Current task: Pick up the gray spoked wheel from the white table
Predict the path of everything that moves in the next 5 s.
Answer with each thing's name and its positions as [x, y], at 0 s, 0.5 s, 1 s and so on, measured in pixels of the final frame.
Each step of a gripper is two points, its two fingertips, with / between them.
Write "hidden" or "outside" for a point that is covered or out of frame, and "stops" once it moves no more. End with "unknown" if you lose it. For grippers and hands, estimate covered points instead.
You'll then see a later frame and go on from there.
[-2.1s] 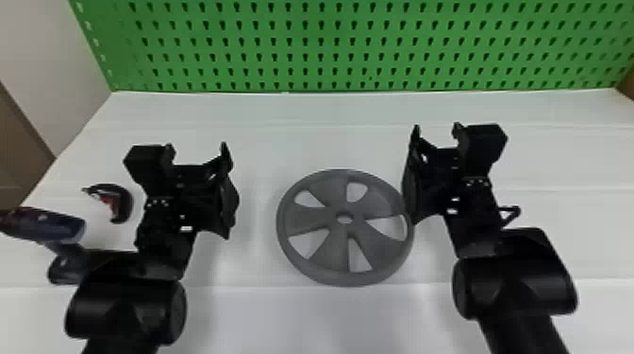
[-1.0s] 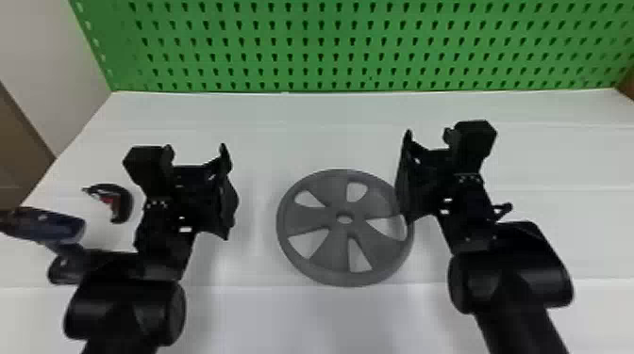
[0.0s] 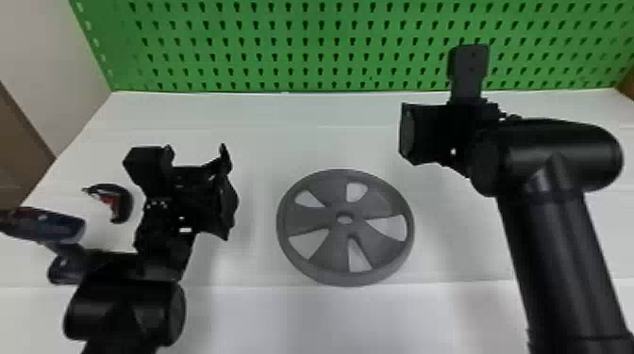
robot's left gripper: [179, 149]/[228, 149] [182, 150]/[231, 150] [184, 151]/[233, 152] [185, 150]/[234, 152] [185, 151]/[233, 152] [188, 149]/[236, 151] [190, 150]/[238, 152] [191, 150]/[240, 153] stops
robot's right gripper: [410, 120]/[443, 119] [407, 148]/[438, 148] [412, 175]/[443, 176] [415, 175]/[446, 175] [412, 186]/[442, 186] [411, 192]/[441, 192] [412, 209]/[442, 209] [418, 213]/[448, 211] [418, 213]/[448, 211] [399, 207]/[429, 204] [389, 214]/[418, 211]

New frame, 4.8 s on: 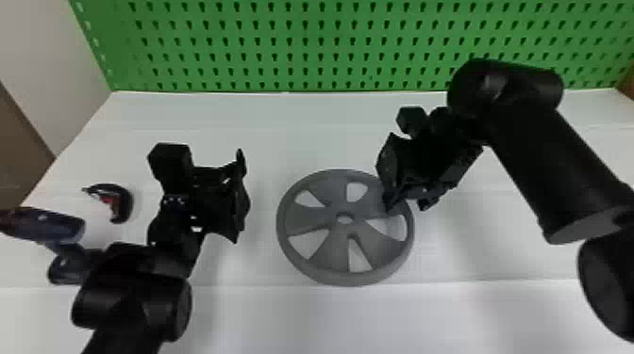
robot's right gripper: [388, 213]/[418, 210] [392, 213]/[422, 211] [394, 218]/[423, 215] [392, 236]/[421, 235] [394, 238]/[424, 238] [395, 241]/[425, 241] [395, 238]/[425, 240] [399, 236]/[420, 237] [410, 235]/[415, 235] [410, 233]/[415, 233] [411, 228]/[416, 228]

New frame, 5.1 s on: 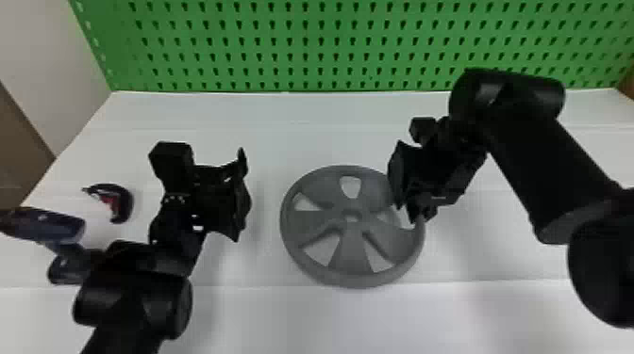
gray spoked wheel: [353, 225] [359, 184] [360, 167] [361, 150] [360, 138] [356, 115] [360, 103] [369, 99] [373, 105] [374, 108] [374, 111]
robot's left gripper: [198, 149]/[245, 153] [196, 152]/[243, 155] [196, 152]/[243, 155] [196, 152]/[243, 156] [194, 150]/[241, 153] [192, 144]/[240, 146] [190, 139]/[239, 140] [189, 135]/[238, 136] [183, 130]/[234, 129] [177, 130]/[228, 129] [174, 130]/[226, 129]
robot's right gripper: [413, 223]/[418, 222] [420, 185]/[425, 185] [421, 164]/[426, 164] [423, 155]/[428, 155] [421, 143]/[426, 144] [416, 122]/[421, 123] [428, 105]/[433, 105] [442, 97]/[448, 97] [448, 106]/[454, 106] [448, 109]/[454, 109] [447, 112]/[453, 112]

